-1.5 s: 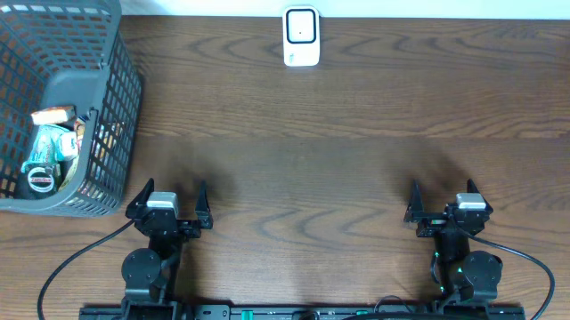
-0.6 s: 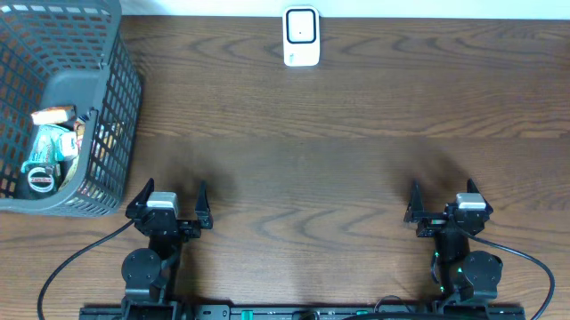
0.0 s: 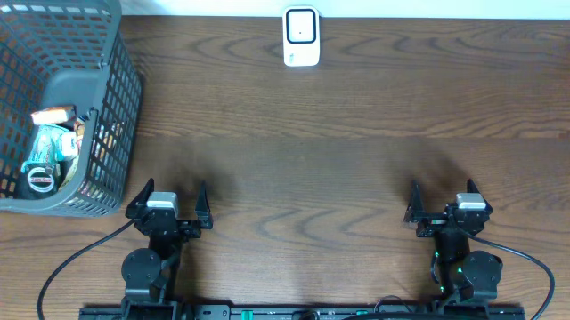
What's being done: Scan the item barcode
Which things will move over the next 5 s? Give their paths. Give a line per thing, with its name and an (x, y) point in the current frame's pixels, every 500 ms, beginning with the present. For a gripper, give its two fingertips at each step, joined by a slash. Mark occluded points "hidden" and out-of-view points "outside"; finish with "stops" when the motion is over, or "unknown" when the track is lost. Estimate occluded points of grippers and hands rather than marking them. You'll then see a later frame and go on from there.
robot's left gripper: (156, 181)/(203, 183) (156, 181)/(203, 183) (156, 181)/(203, 183) (156, 181)/(203, 183) (156, 181)/(203, 183) (156, 181)/(203, 183) (156, 181)/(203, 183) (165, 179)/(211, 184) (188, 180)/(228, 192) (177, 169)/(220, 182) (152, 154)/(200, 176)

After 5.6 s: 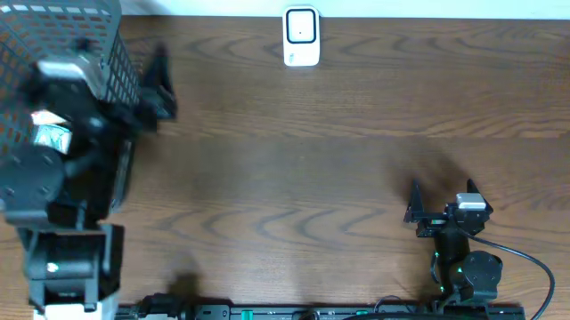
robot's left gripper: (88, 41)/(158, 44) outside outside outside outside/(30, 109) (19, 133)/(64, 119) (47, 141)/(91, 131) (48, 147)/(82, 138) (51, 143)/(80, 133) (59, 151)/(90, 143) (68, 168)/(98, 160)

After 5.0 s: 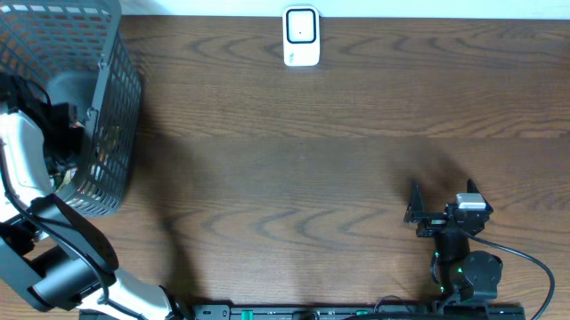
yellow snack bag: (78, 153) (78, 153) (58, 123) (20, 75) (88, 117) (217, 188) (231, 194) (231, 194) (230, 195) (234, 186) (258, 125)
robot's left gripper: (68, 168)/(98, 160) (80, 175)/(95, 171) (69, 148)/(71, 147) outside (33, 26)/(34, 25) (210, 36)/(211, 35) (202, 136)/(233, 122) (199, 184)/(240, 165) (209, 207)/(237, 177) (220, 203)/(230, 191) (260, 111)/(261, 110)

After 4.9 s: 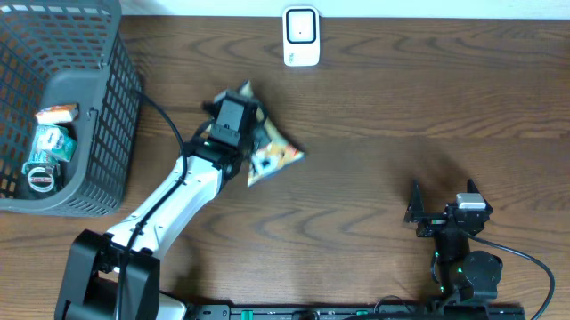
yellow snack bag: (254, 136) (276, 95) (300, 109) stops
robot's left gripper: (253, 133)/(254, 132) (276, 92)/(277, 92) (290, 101)/(305, 101) (271, 98)/(295, 101) (222, 158)/(257, 163) (194, 143)/(248, 148) (123, 82)/(186, 82) (3, 87)/(76, 64) outside/(6, 85) outside/(14, 103) outside/(52, 120)

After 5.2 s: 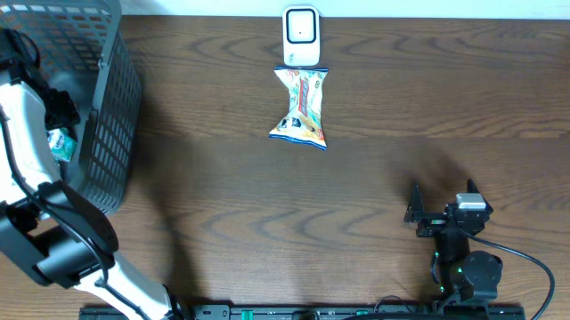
small teal tissue pack: (57, 143) (57, 143) (57, 144) (57, 145) (51, 128) (38, 60) (136, 17) (177, 51) (219, 85) (251, 112) (247, 110)
robot's left gripper: (11, 135)/(62, 122) (28, 140)/(76, 131) (34, 147)/(78, 134) (46, 150)/(75, 141) (54, 140)/(57, 139) (16, 59)/(20, 57) (159, 25)/(161, 23) (247, 71)/(249, 70) (245, 98)/(259, 95) (241, 100)/(256, 96) (254, 96)/(256, 96)

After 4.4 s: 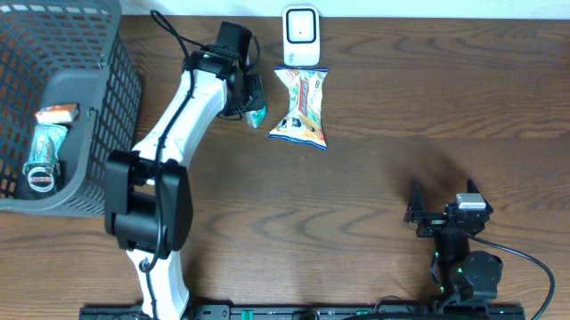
small teal tissue pack: (252, 112) (248, 110) (244, 109) (238, 105) stops
robot's left gripper: (242, 106)/(257, 102) (248, 89)/(250, 89) (253, 111)/(254, 110) (240, 100)/(246, 99) (195, 62)/(245, 61) (130, 63)/(185, 62) (17, 62)/(81, 41) outside/(12, 51) outside/(5, 91) (6, 123)/(54, 122) (31, 137)/(73, 145)

